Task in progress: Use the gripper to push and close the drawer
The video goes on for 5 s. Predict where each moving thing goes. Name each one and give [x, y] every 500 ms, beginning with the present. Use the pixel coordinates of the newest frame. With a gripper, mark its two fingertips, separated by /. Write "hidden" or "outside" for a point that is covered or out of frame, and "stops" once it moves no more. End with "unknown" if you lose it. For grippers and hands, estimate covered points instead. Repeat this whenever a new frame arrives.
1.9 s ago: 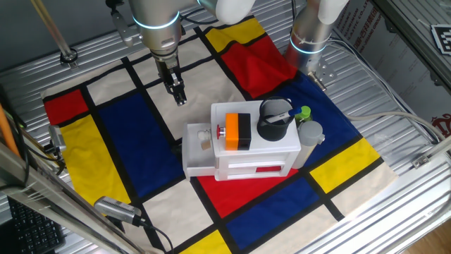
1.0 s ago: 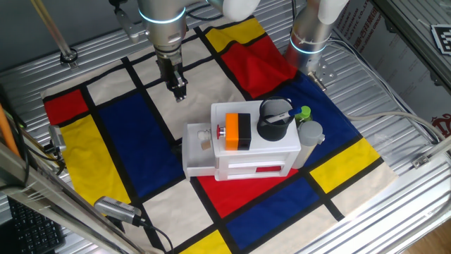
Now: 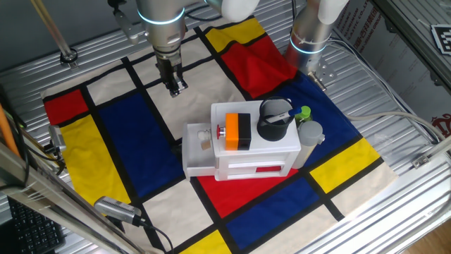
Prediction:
robot gripper: [173, 96]/[178, 94] [168, 100]/[173, 98] [164, 104]/[169, 101] [158, 109]/[163, 106] [152, 114]/[157, 111] [152, 120]/[157, 117] [151, 129]/[156, 127] [150, 137]/[155, 135] [152, 142]/[157, 140] [154, 147]/[159, 145] [154, 151]/[159, 149]

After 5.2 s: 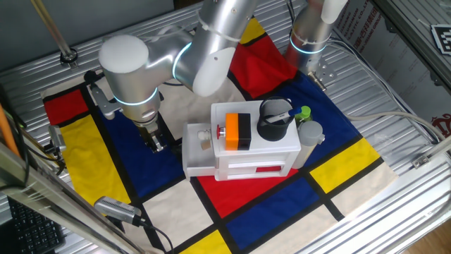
robot gripper: [154, 152]/[159, 150] [156, 157]/[161, 155] [156, 157]/[161, 155] [156, 158]/[161, 156] [156, 159]/[161, 157] [157, 160]/[162, 158] [158, 161]/[163, 159] [160, 160]/[165, 158] [162, 158]/[167, 156] stops

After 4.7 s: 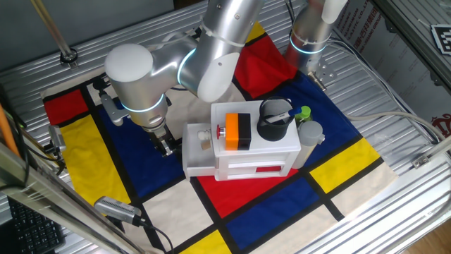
white drawer with black knob: [216, 150] [216, 150] [216, 150] [216, 150] [217, 150] [218, 150] [220, 150] [221, 150] [223, 150] stops
robot gripper: [163, 157]/[168, 155] [163, 157]/[168, 155] [164, 157]/[169, 155] [165, 157]/[170, 155] [166, 157]/[171, 155] [167, 157]/[172, 155] [169, 158]/[174, 156] [171, 158]/[176, 156] [173, 158]/[178, 156] stops

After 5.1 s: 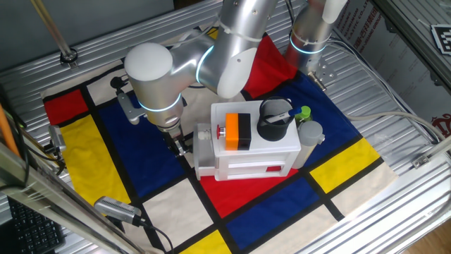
white drawer with black knob: [227, 150] [228, 150] [229, 150] [231, 150] [232, 150] [233, 150] stops
robot gripper: [177, 157]/[182, 155] [178, 157]/[183, 155] [179, 156]/[184, 154] [181, 156]/[186, 154] [182, 156]/[187, 154] [183, 156]/[188, 154] stops

